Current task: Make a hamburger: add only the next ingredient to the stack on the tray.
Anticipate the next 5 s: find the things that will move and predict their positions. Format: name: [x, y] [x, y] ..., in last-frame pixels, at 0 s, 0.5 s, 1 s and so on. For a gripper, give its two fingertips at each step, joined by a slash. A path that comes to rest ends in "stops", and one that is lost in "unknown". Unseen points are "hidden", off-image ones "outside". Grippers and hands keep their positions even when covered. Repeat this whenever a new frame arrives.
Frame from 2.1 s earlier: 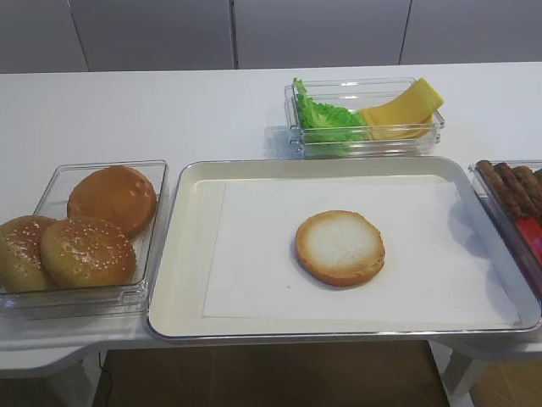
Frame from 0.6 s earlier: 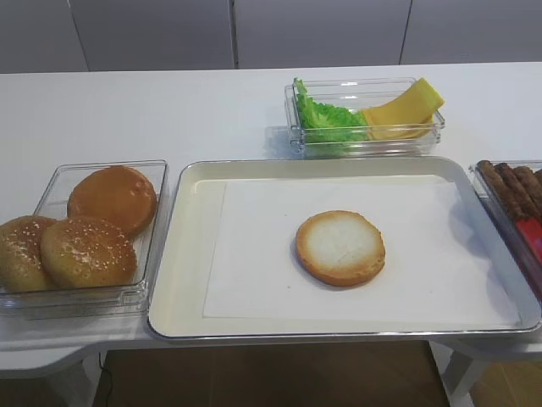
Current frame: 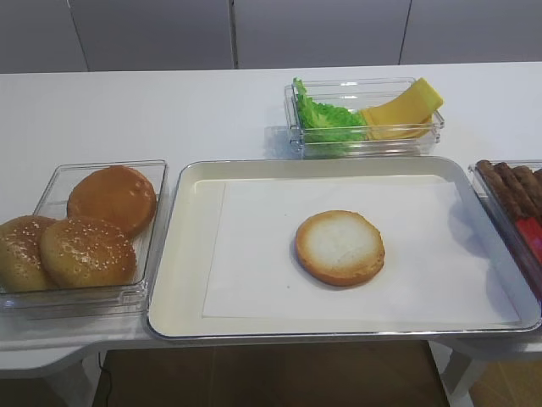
robot's right gripper: outside outside [526, 200]/outside [506, 237]/[537, 226] [505, 242]/[533, 232] [512, 237]/[526, 231] [510, 237]/[524, 231] [514, 234]/[528, 229] [513, 239]/[527, 233] [523, 235]/[523, 235] [527, 225]/[540, 220]

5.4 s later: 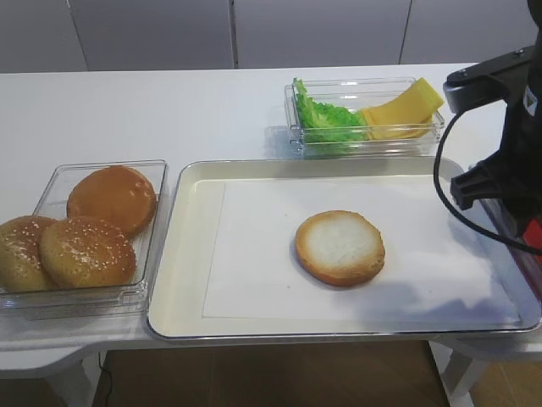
robot's right gripper: [515, 230]/outside [512, 246]/[537, 236] [518, 244]/[535, 237] [527, 240]/[527, 240] [535, 222]/[535, 221] [511, 235]/[540, 226] [512, 244]/[537, 235] [532, 269]/outside outside outside outside

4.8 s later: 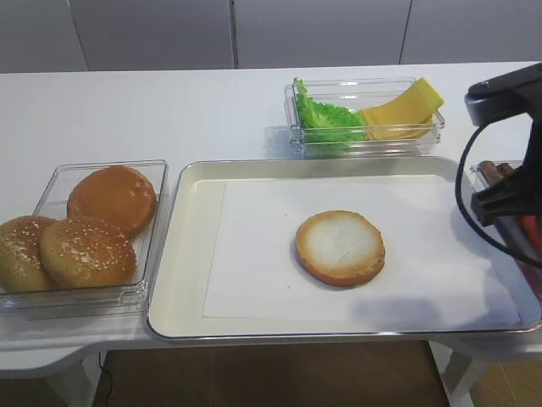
red tomato slice: [533, 232] [536, 222] [522, 203] [483, 188] [403, 198] [375, 206] [372, 212] [371, 217] [362, 231] [357, 239] [357, 239]
white paper sheet: [351, 252] [351, 252] [351, 252] [351, 252] [351, 252] [351, 252] [356, 252] [362, 251] stops
robot's right gripper: outside outside [537, 170]/outside [488, 179]/[494, 178] [388, 195]/[392, 193] [370, 205]/[374, 203] [362, 202]/[366, 200] [362, 208]/[366, 206] [357, 217]/[373, 209] [346, 224]/[378, 209] [363, 186]/[398, 174]

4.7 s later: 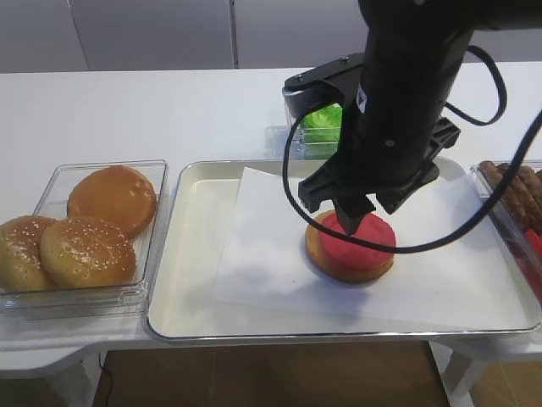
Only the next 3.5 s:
robot's right gripper: [348, 228]/[381, 211] [410, 164]/[447, 158] [517, 124]/outside outside outside outside stops

